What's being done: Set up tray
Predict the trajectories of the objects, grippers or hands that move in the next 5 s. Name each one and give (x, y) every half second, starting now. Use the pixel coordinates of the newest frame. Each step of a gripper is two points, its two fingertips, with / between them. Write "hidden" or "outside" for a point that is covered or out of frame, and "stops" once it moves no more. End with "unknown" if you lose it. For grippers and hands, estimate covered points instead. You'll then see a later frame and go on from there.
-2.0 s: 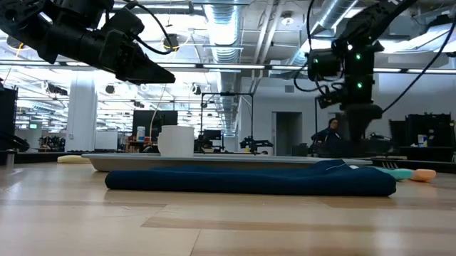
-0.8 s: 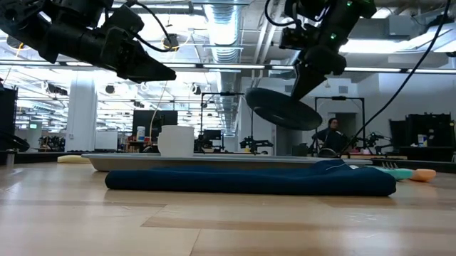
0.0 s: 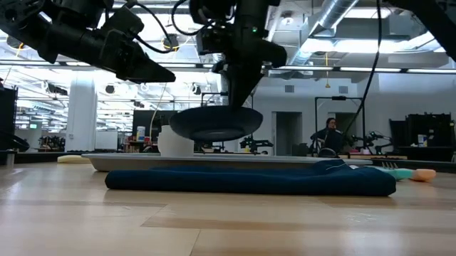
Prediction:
dark blue plate: (216, 123) (206, 129) (199, 138) (199, 154) stops
robot's left gripper: (176, 77)/(174, 76) (176, 76)/(175, 75) (176, 76)/(175, 75) (176, 76)/(175, 75) (173, 86)/(171, 85) (161, 106)/(160, 103) (122, 74)/(116, 68) (59, 79)/(56, 70) outside outside (2, 117)/outside
robot's right gripper: (235, 111)/(235, 111) (226, 120)/(226, 120) (224, 121)/(223, 121) (222, 120)/(217, 120) (268, 109)/(264, 111) (284, 114)/(282, 116) (274, 103)/(274, 105) (277, 109)/(276, 112) stops

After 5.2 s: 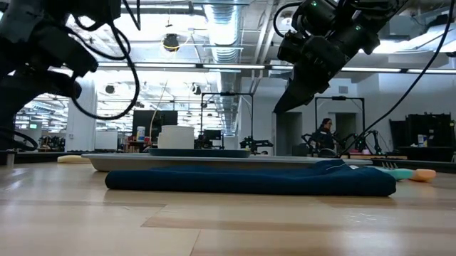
white ribbed bowl: hidden hidden (3, 110) (106, 61) (184, 107) (197, 117) (197, 123) (201, 124) (201, 124) (203, 124) (198, 128)
robot's left gripper: outside outside (2, 122)/(1, 121) (128, 77)/(128, 77) (175, 101)/(175, 101) (186, 109)/(186, 109) (187, 112)/(187, 112) (192, 113)/(192, 112) stops
robot's right gripper: (277, 109)/(276, 112) (276, 108)/(275, 111) (276, 108)/(275, 111) (281, 112)/(279, 115) (281, 108)/(280, 111) (289, 115)/(288, 117) (288, 115)/(287, 117) (288, 115)/(287, 117) (288, 115)/(287, 117) (289, 115)/(287, 117) (294, 123)/(293, 125)

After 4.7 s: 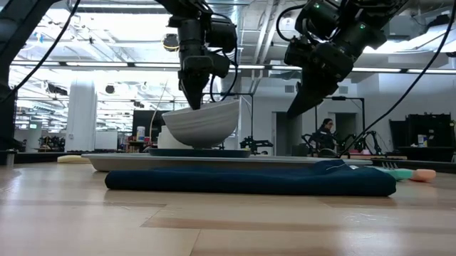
white ribbed bowl: (202, 124) (196, 130) (191, 135) (194, 136) (196, 135) (200, 138) stops
robot's left gripper: (195, 112)/(195, 112) (192, 116)/(192, 116) (185, 125)/(185, 125) (187, 126)/(188, 126) (190, 126)/(190, 126) (189, 126)/(190, 125) (200, 87)/(202, 84) (209, 33)/(207, 25) (167, 30)/(159, 21) (154, 51)/(143, 46) (143, 67)/(131, 60)
robot's right gripper: (289, 115)/(288, 117) (294, 123)/(293, 125) (292, 121)/(290, 123) (292, 121)/(291, 123) (292, 121)/(291, 123) (292, 121)/(290, 123) (292, 121)/(291, 123) (293, 120)/(292, 122) (310, 112)/(305, 116) (307, 82)/(303, 89) (316, 108)/(309, 112)

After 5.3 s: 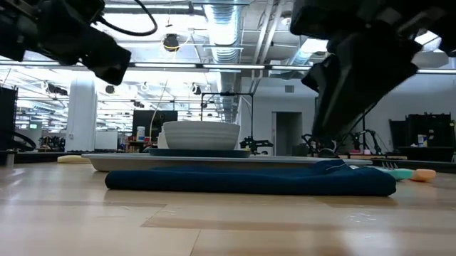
folded navy napkin: (251, 179) (251, 179) (251, 179) (251, 179) (259, 174) (314, 147) (400, 93) (431, 26) (364, 76) (393, 89) (402, 106)
robot's left gripper: (129, 53)/(113, 42) (120, 40)/(103, 29) (120, 40)/(102, 29) (120, 40)/(102, 29) (120, 40)/(102, 29) (120, 41)/(102, 30) (120, 41)/(102, 30) (120, 40)/(103, 29) (120, 42)/(102, 31) (120, 42)/(102, 31) (121, 36)/(104, 24)
robot's right gripper: (326, 131)/(317, 134) (321, 154)/(313, 154) (349, 151)/(329, 150) (373, 200)/(347, 189) (369, 184)/(363, 182) (403, 117)/(402, 117) outside outside outside outside outside

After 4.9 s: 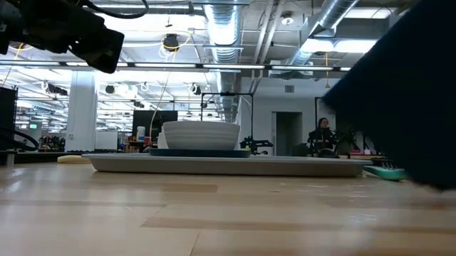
folded navy napkin: (417, 100) (342, 131) (343, 155) (335, 151) (301, 151) (296, 151) (293, 151) (290, 152) (289, 155) (289, 159) (289, 159)
robot's left gripper: (121, 35)/(104, 24) (120, 39)/(102, 28) (120, 39)/(102, 28) (119, 43)/(101, 33) stops
robot's right gripper: outside (369, 74)/(369, 74) (339, 120)/(339, 120) (310, 132)/(310, 132) (291, 138)/(291, 138) (291, 138)/(291, 138) (286, 139)/(286, 139) (283, 140)/(283, 138) (282, 142)/(282, 137) (287, 139)/(286, 132) (302, 129)/(299, 127)

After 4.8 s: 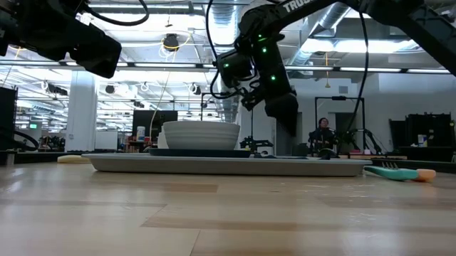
robot's right gripper: (294, 137)/(293, 130) (302, 87)/(302, 90) (347, 69)/(362, 73) (330, 65)/(347, 82) (291, 59)/(307, 77) (311, 113)/(333, 123) (370, 140)/(399, 141) (380, 151)/(415, 149) (384, 156)/(421, 153) (390, 182)/(428, 182) (390, 181)/(426, 180)

